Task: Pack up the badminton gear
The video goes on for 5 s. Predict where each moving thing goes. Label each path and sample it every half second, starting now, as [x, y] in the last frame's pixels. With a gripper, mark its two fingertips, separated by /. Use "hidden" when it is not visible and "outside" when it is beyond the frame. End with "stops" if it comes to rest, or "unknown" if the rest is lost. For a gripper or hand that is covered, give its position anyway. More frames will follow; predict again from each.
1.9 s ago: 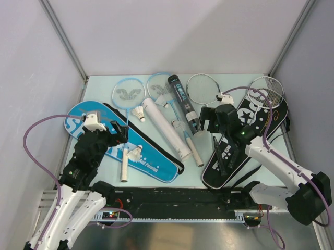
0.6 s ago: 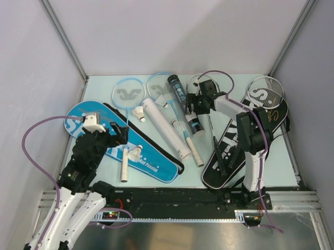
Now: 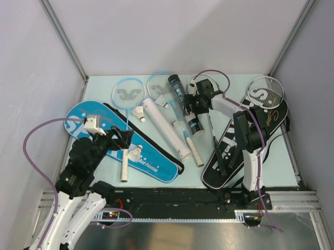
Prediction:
black shuttlecock tube: [186, 105] [188, 104] [193, 95] [175, 107] [167, 107] [164, 106] [162, 114] [159, 130] [158, 147] stops
clear plastic tube lid: [173, 77] [177, 76] [179, 65] [154, 70] [151, 62] [148, 58] [152, 65] [165, 82] [182, 106] [185, 110] [185, 111]
robot's left gripper: [117, 130]/[133, 130] [121, 130]/[136, 130] [127, 129]/[141, 127] [149, 105]/[160, 101] [159, 99]/[167, 95] [165, 105]/[172, 101] [167, 108]/[173, 107] [155, 129]/[164, 132] [158, 142]/[167, 150] [158, 143]/[166, 152] [157, 143]/[164, 153]
robot's right gripper: [185, 115]/[197, 113] [186, 114]/[197, 113] [192, 104]/[202, 104] [174, 121]/[184, 118] [166, 123]/[176, 120] [163, 123]/[173, 119] [164, 127]/[177, 121] [188, 114]/[195, 112] [195, 100]/[198, 98] [187, 110]/[189, 108] [184, 112]/[185, 112]

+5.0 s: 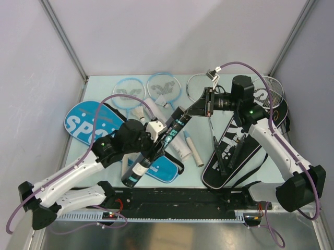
black shuttlecock tube: [157, 147] [157, 145] [158, 142] [157, 142] [150, 144] [139, 136] [141, 138] [147, 142] [150, 144] [152, 146] [152, 146]
clear plastic tube lid: [185, 111] [188, 109] [191, 107] [195, 105] [198, 102] [193, 114] [194, 125] stops
robot's left gripper: [157, 142]/[164, 153] [157, 139]/[164, 150] [158, 136]/[166, 147] [156, 138]/[164, 149] [149, 138]/[158, 148] [135, 130]/[146, 140] [140, 133]/[150, 142] [146, 137]/[154, 149] [150, 140]/[157, 153] [152, 141]/[159, 153] [153, 141]/[160, 153]
robot's right gripper: [184, 112]/[184, 112] [188, 110]/[188, 110] [190, 107]/[190, 107] [197, 102]/[197, 102] [201, 98]/[201, 98] [192, 113]/[192, 113] [193, 122]/[193, 122] [199, 112]/[204, 113] [221, 113]/[226, 118] [228, 108]/[232, 113] [227, 108]/[230, 112]

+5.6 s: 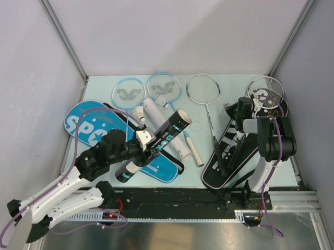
black shuttlecock tube: [153, 146] [151, 144] [149, 143] [149, 137] [148, 133] [148, 134] [147, 133] [147, 133] [148, 134] [149, 134] [146, 131]
white plastic shuttlecock: [227, 109] [219, 103] [211, 97] [204, 111] [195, 119] [189, 120] [184, 120] [181, 120] [182, 120] [184, 120] [200, 109]
robot's left gripper: [153, 141]/[160, 153] [151, 139]/[158, 151] [147, 136]/[155, 149] [143, 132]/[151, 145] [142, 130]/[149, 143] [141, 130]/[148, 143] [141, 129]/[148, 142] [139, 129]/[145, 142] [141, 129]/[147, 142] [143, 129]/[148, 142] [140, 128]/[147, 141]
robot's right gripper: [227, 107]/[227, 107] [224, 94]/[224, 94] [213, 103]/[213, 103] [209, 116]/[209, 116] [200, 124]/[200, 124] [195, 124]/[195, 124] [186, 126]/[186, 126] [183, 125]/[183, 125] [185, 122]/[185, 122] [184, 128]/[184, 128] [199, 119]/[199, 119]

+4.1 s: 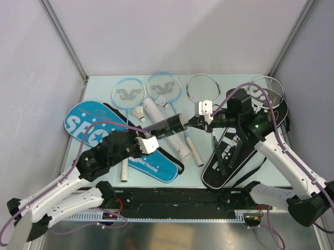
black shuttlecock tube: [148, 134] [149, 134] [145, 129] [136, 124] [111, 120] [87, 120] [82, 122] [83, 124] [93, 125] [116, 129] [135, 133]
white plastic shuttlecock: [182, 120] [184, 120] [207, 105] [220, 105] [221, 112] [220, 113] [220, 113] [220, 113] [220, 113] [220, 113] hidden
white feather shuttlecock: hidden hidden [135, 154] [135, 154] [135, 154] [135, 154] hidden hidden [136, 141] [174, 116] [192, 109]
robot's left gripper: [142, 130]/[147, 143] [143, 129]/[149, 142] [138, 127]/[145, 140] [124, 126]/[134, 136] [107, 118]/[121, 125] [79, 116]/[97, 121] [75, 120]/[93, 125] [77, 120]/[95, 125] [83, 121]/[101, 127] [112, 128]/[124, 138] [128, 131]/[136, 143]
robot's right gripper: [184, 124]/[184, 124] [185, 127]/[185, 127] [207, 109]/[207, 109] [222, 108]/[224, 108] [201, 106]/[210, 106] [146, 138]/[154, 132] [131, 153]/[140, 145] [132, 154]/[140, 147] [142, 144]/[142, 144] [182, 104]/[182, 104] [200, 105]/[200, 105]

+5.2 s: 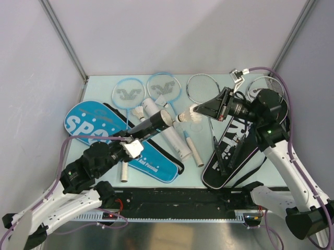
black shuttlecock tube: [139, 133] [140, 134] [139, 132] [139, 131] [137, 130] [124, 120] [108, 112] [102, 115] [98, 124] [97, 126] [95, 127]
white feather shuttlecock: [188, 115] [174, 116] [166, 118] [164, 117] hidden hidden hidden hidden hidden hidden hidden
robot's left gripper: [129, 131]/[138, 143] [131, 132]/[139, 144] [131, 130]/[139, 143] [129, 131]/[138, 143] [129, 130]/[137, 141] [117, 123]/[129, 132] [95, 118]/[111, 122] [91, 120]/[108, 123] [91, 123]/[108, 125] stops
robot's right gripper: [194, 108]/[194, 108] [176, 110]/[176, 110] [165, 114]/[165, 114] [162, 114]/[162, 114] [165, 115]/[169, 114] [176, 106]/[181, 104] [157, 94]/[163, 92] [131, 95]/[138, 91] [132, 107]/[140, 103] [129, 106]/[137, 103] [128, 111]/[136, 107]

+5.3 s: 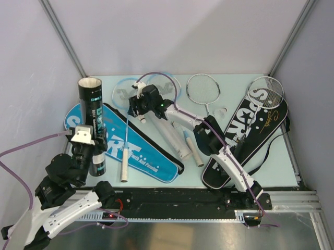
white feather shuttlecock: [139, 115] [136, 115] [133, 114] [134, 113] [135, 111] [135, 112] [135, 113] [134, 113] [132, 112] [137, 112] [141, 113]
robot's right gripper: [129, 114]/[136, 110] [132, 115]/[140, 111] [128, 108]/[136, 103] [127, 114]/[138, 109] [131, 111]/[143, 108] [134, 114]/[141, 113] [134, 114]/[143, 112] [133, 117]/[141, 114] [135, 117]/[139, 117] [146, 126]/[146, 126] [136, 115]/[142, 112]

